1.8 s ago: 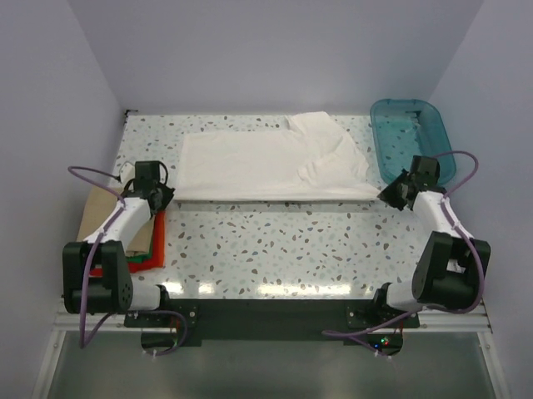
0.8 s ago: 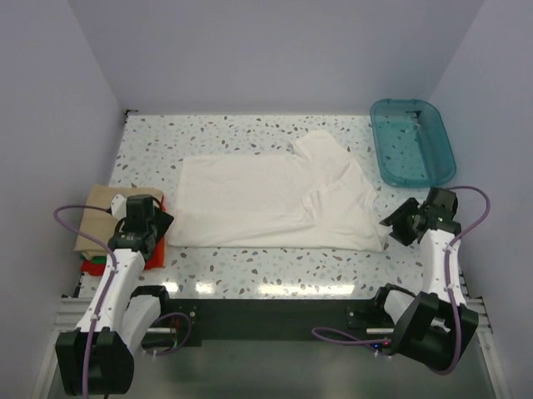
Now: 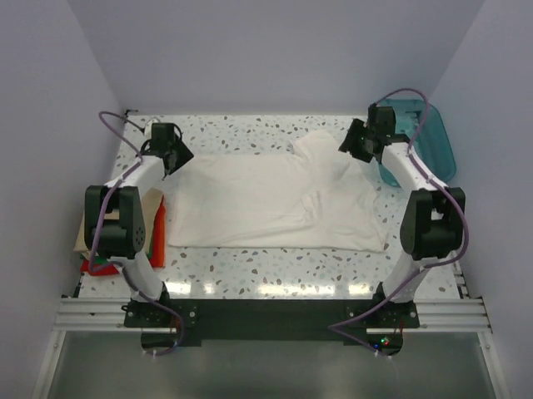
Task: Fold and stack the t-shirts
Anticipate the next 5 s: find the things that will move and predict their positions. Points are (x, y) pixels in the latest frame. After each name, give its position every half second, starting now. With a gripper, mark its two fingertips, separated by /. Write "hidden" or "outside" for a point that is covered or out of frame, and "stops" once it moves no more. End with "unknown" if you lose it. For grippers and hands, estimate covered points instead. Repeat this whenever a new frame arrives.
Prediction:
white t-shirt: (278, 198) (278, 198) (278, 198) (278, 198) (278, 198) (278, 199) (278, 201) (277, 206) (277, 213) stops
robot's left gripper: (178, 165)/(189, 156) (185, 157)/(196, 150) (183, 158)/(194, 151) (183, 159)/(193, 153) (183, 161)/(190, 157) (186, 159)/(186, 159) (184, 162)/(184, 162) (180, 164)/(180, 164) (179, 177)/(179, 177) (178, 188)/(178, 188) (171, 199)/(181, 190)
robot's right gripper: (341, 149)/(353, 155) (332, 135)/(344, 139) (328, 131)/(341, 134) (316, 134)/(328, 135) (324, 137)/(324, 137) (332, 128)/(332, 128) (340, 142)/(341, 142) (352, 159)/(352, 159) (357, 181)/(358, 181) (356, 205)/(356, 206) (349, 210)/(359, 215)

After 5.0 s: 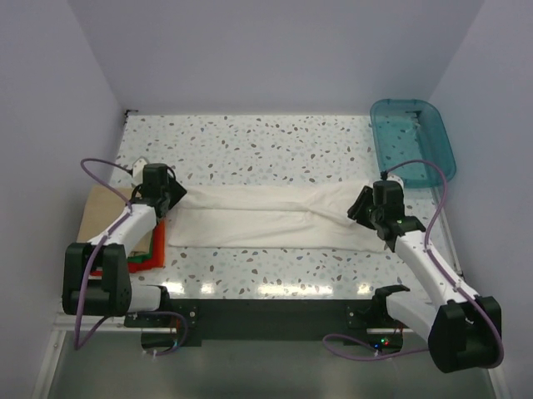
robot's left gripper: (171, 200)/(181, 190) (176, 196)/(181, 191) (181, 197)/(186, 193) (181, 199)/(185, 195) (181, 199)/(186, 195) (182, 199)/(185, 196) (182, 194)/(182, 194) (179, 201)/(186, 196) (182, 197)/(182, 197) (178, 194)/(178, 194) (179, 209)/(179, 209)

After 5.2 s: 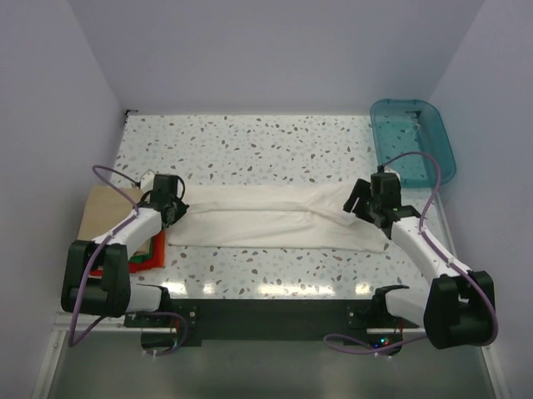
robot's right gripper: (345, 205)/(362, 213) (332, 191)/(349, 198) (318, 184)/(331, 189) (321, 191)/(328, 194) (324, 192)/(324, 192) (330, 188)/(330, 188) (324, 190)/(334, 193) (318, 189)/(328, 192) (324, 192)/(324, 192) (329, 201)/(329, 201) (326, 216)/(326, 216)

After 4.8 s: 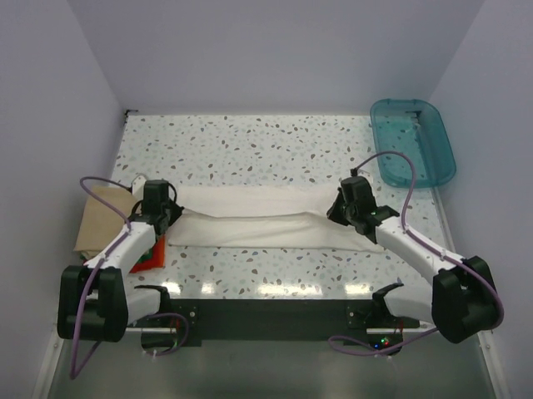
robot's left gripper: (177, 210)/(177, 210) (174, 223)/(178, 218) (170, 216)/(176, 208) (174, 217)/(176, 214) (171, 211)/(172, 209) (171, 211)/(174, 208) (188, 209)/(189, 208) (187, 213)/(187, 212) (183, 216)/(187, 212) (197, 213)/(202, 210) (214, 226)/(216, 225)
robot's right gripper: (329, 213)/(329, 213) (320, 219)/(321, 219) (315, 220)/(316, 220) (308, 223)/(309, 224) (314, 214)/(328, 218) (344, 211)/(358, 219) (345, 215)/(358, 222) (352, 214)/(364, 222) (352, 202)/(364, 210) (337, 211)/(349, 217) (329, 194)/(341, 200)

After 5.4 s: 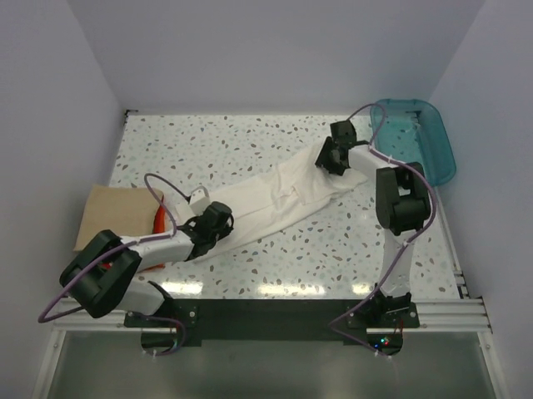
white t-shirt: (271, 202) (277, 195) (281, 204) stops
robot's left gripper: (225, 225)/(227, 224) (259, 233)/(261, 232) (266, 236)/(272, 233) (252, 234)/(257, 234) (255, 246)/(257, 246) (263, 256)/(265, 256) (258, 250)/(269, 250) (241, 253)/(251, 252) (235, 265)/(243, 264) (233, 273)/(241, 271) (235, 279)/(243, 278)
robot's right gripper: (318, 167)/(330, 172) (295, 144)/(308, 146) (288, 144)/(307, 143) (293, 145)/(315, 146) (293, 154)/(314, 156) (288, 146)/(310, 146) (286, 144)/(309, 143) (300, 164)/(325, 168) (304, 257)/(324, 258) (293, 282)/(310, 283) (300, 285)/(313, 287)

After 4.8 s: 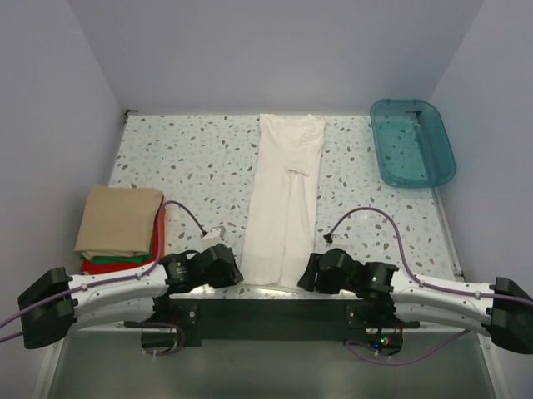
white t-shirt: (284, 204) (284, 204) (286, 206) (286, 206) (286, 206) (286, 206) (287, 201) (287, 184) (288, 176) (288, 171) (288, 171)
robot's left gripper: (233, 279)/(242, 278) (239, 280)/(244, 279) (241, 284)/(241, 284) (243, 287)/(243, 287) (244, 287)/(244, 287) (244, 287)/(244, 287) (259, 258)/(259, 258) (259, 206)/(259, 206) (259, 177)/(259, 177) (259, 171)/(259, 171) (248, 167)/(261, 163)
robot's right gripper: (298, 284)/(313, 286) (298, 286)/(307, 287) (314, 293)/(315, 293) (307, 291)/(318, 293) (308, 292)/(319, 294) (313, 293)/(316, 294) (312, 270)/(313, 270) (314, 217)/(315, 217) (313, 187)/(313, 187) (318, 179)/(318, 179) (316, 171)/(328, 175)

